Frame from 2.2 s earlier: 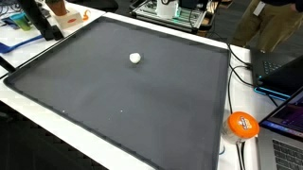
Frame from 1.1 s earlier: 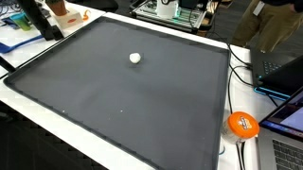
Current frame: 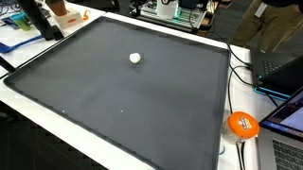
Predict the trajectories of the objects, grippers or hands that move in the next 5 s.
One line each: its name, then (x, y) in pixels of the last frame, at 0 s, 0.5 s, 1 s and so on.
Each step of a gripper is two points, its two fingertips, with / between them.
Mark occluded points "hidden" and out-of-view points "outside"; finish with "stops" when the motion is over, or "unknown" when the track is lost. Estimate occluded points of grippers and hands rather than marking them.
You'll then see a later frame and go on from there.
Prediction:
gripper: (118, 12)/(138, 16) (119, 17)/(138, 22) (128, 36)/(142, 41) (129, 48)/(142, 52) (129, 55)/(138, 59) (131, 58)/(135, 60) (131, 58)/(133, 59) (126, 54)/(135, 58) (120, 48)/(135, 54) (117, 46)/(132, 55) (125, 50)/(141, 57)

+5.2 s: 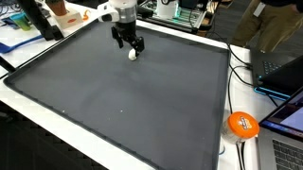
white dough ball: (134, 54) (123, 53) stops
gripper: (122, 48)/(137, 56) (119, 44)/(133, 51) (114, 34)/(131, 41) (111, 25)/(128, 32) (104, 20)/(120, 30) (105, 21)/(120, 35) (102, 33)/(117, 45) (105, 28)/(120, 40) (109, 34)/(123, 43) (109, 33)/(122, 40) (106, 42)/(119, 48)

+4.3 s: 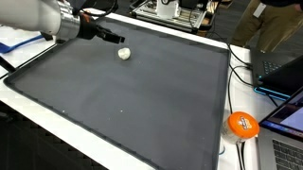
gripper: (109, 33)/(123, 40) (107, 38)/(121, 45) (100, 46)/(115, 52) (97, 47)/(112, 54) (97, 46)/(112, 54) (100, 49)/(114, 56) (103, 51)/(117, 59) (107, 52)/(120, 60) (111, 49)/(124, 57) (114, 46)/(127, 54) (114, 46)/(127, 54)

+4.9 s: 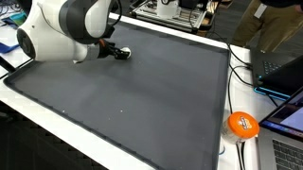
gripper: (114, 45)/(127, 54) (113, 44)/(127, 53) (116, 45)/(128, 53) (113, 49)/(124, 57) (110, 54)/(121, 62) (109, 53)/(120, 62) (109, 49)/(121, 58) (111, 51)/(124, 60) (111, 52)/(125, 61) (107, 48)/(121, 58) (102, 34)/(115, 40)

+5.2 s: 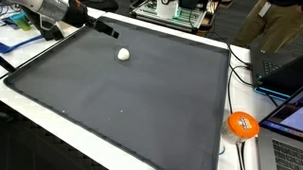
gripper: (105, 31)/(117, 36) (107, 31)/(119, 36) (101, 35)/(112, 39) (98, 32)/(109, 31) (101, 35)/(111, 34) (107, 41)/(116, 44) (111, 35)/(120, 38) (107, 34)/(118, 39) (113, 30)/(127, 32) (108, 30)/(122, 35) (117, 33)/(132, 39)

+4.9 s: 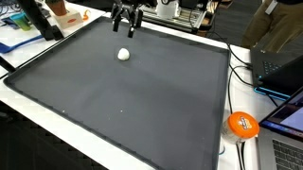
gripper: (116, 32)/(130, 38) (117, 34)/(132, 39) (115, 38)/(130, 44) (116, 41)/(130, 47) (116, 43)/(129, 49) (116, 45)/(130, 51) (117, 47)/(132, 53) (121, 49)/(137, 53) (118, 48)/(133, 53) (113, 46)/(127, 52) (113, 47)/(126, 52)

